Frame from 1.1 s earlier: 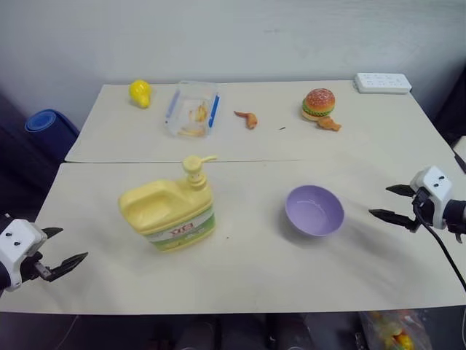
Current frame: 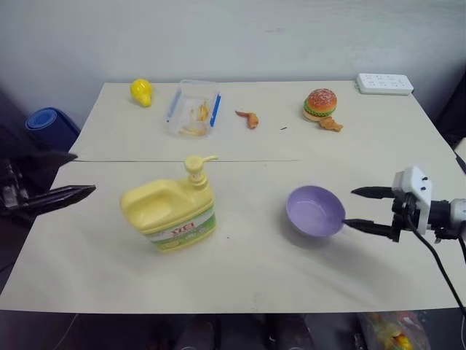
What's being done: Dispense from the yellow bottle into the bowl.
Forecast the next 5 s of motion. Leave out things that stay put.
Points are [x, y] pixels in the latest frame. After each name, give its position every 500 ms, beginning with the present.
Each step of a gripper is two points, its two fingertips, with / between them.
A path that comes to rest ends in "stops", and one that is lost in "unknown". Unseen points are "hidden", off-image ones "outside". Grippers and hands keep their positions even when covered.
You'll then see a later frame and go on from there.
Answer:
purple bowl: [313, 211] [313, 211] [313, 210] [309, 198] [275, 169] [238, 149] [224, 138] [220, 140] [213, 142] [214, 144] [213, 147]
left gripper: [78, 155]/[96, 187] [162, 203]/[145, 264] [177, 199]/[163, 251] [178, 165]/[172, 216] [177, 126]/[180, 154] [187, 141]/[187, 144] [190, 152]/[190, 156] [183, 161]/[183, 165] [181, 158]/[180, 162] stops
right gripper: [350, 192]/[341, 221] [316, 217]/[307, 247] [304, 221]/[296, 239] [301, 215]/[295, 221] [277, 189]/[272, 196] [247, 170]/[245, 180] [237, 160]/[236, 170] [234, 164]/[233, 174] [229, 167]/[229, 177] [230, 170]/[231, 179] [229, 172]/[230, 182]

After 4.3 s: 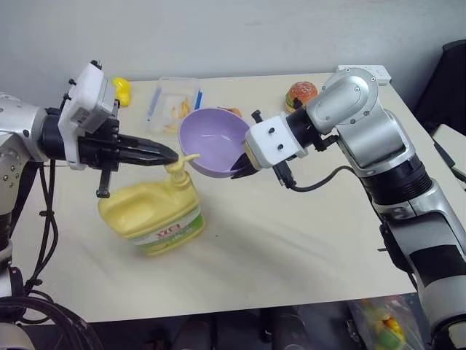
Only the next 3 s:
purple bowl: [214, 143] [213, 146] [213, 149] [213, 152] [244, 162] [276, 173] [304, 174]
left gripper: [178, 155]/[178, 160] [178, 157]/[178, 161] [178, 159]/[178, 163] [178, 162]/[178, 166] [143, 164]/[143, 187] [108, 166]/[108, 209] [85, 168]/[86, 224]
right gripper: [230, 169]/[231, 179] [230, 172]/[230, 181] [229, 174]/[230, 183] [229, 176]/[229, 185] [254, 184]/[253, 192] [278, 192]/[276, 199] [300, 192]/[297, 198]

